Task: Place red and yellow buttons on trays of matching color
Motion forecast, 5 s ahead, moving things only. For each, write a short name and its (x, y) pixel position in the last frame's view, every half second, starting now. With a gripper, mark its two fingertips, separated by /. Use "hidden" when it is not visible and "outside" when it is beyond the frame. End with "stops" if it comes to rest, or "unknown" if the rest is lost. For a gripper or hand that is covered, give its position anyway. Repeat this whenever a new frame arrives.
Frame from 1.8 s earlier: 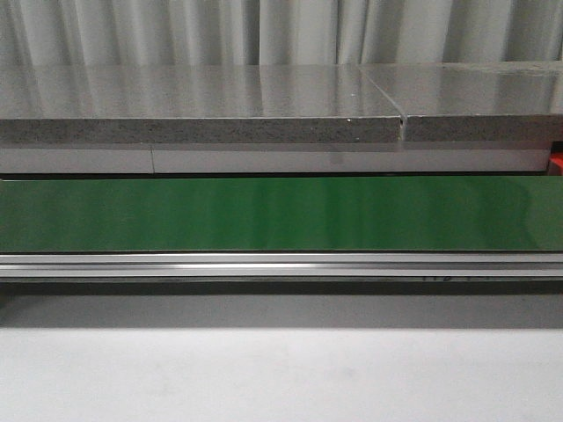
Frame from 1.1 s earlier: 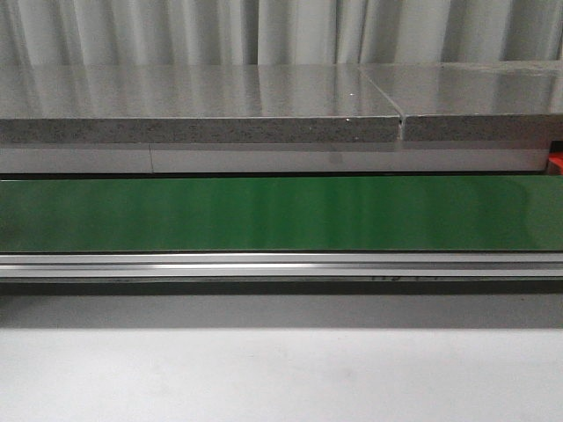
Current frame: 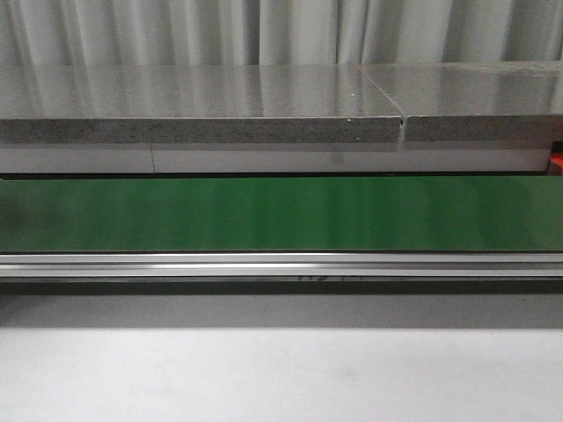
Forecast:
red push button: hidden hidden hidden hidden (39, 181) (72, 181) (106, 180) (137, 180) (168, 180) (201, 180) (233, 179)

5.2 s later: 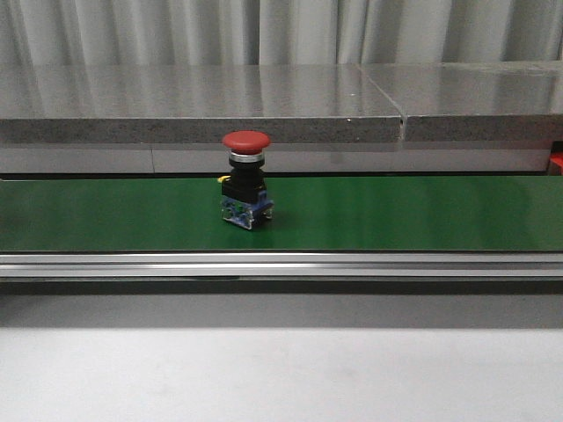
red push button: (246, 179) (280, 179) (310, 179) (343, 179) (376, 179) (408, 179) (440, 179) (474, 178) (504, 178) hidden hidden
yellow push button: hidden hidden hidden hidden (17, 185) (46, 185) (74, 184) (106, 183) (140, 183) (173, 183) (205, 183)
robot's right gripper: outside outside outside outside outside outside outside outside (525, 136)/outside (537, 162)/outside outside

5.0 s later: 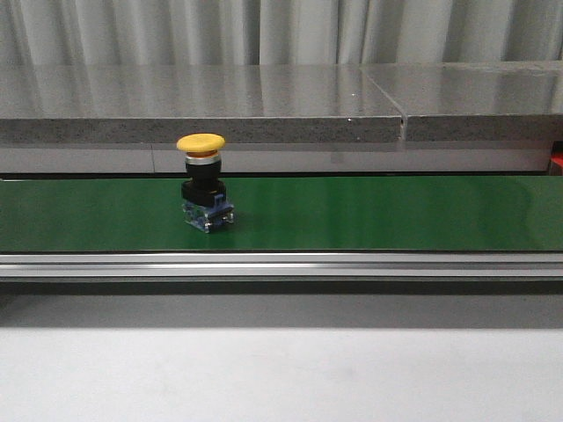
yellow push button: (205, 183) (236, 183) (265, 182) (298, 182) (330, 182) (362, 182) (396, 181) (430, 181) (465, 181) (508, 152) hidden
robot's right gripper: outside outside outside outside outside outside outside outside (479, 140)/(531, 132) (483, 166)/(514, 163) outside

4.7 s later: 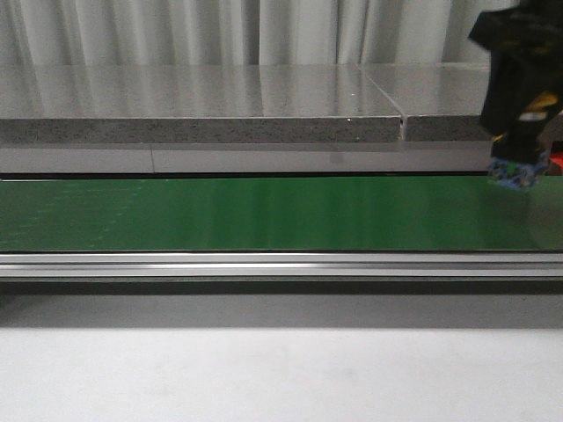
robot's right gripper: (513, 128)/(547, 126) outside outside outside outside outside outside outside outside stops

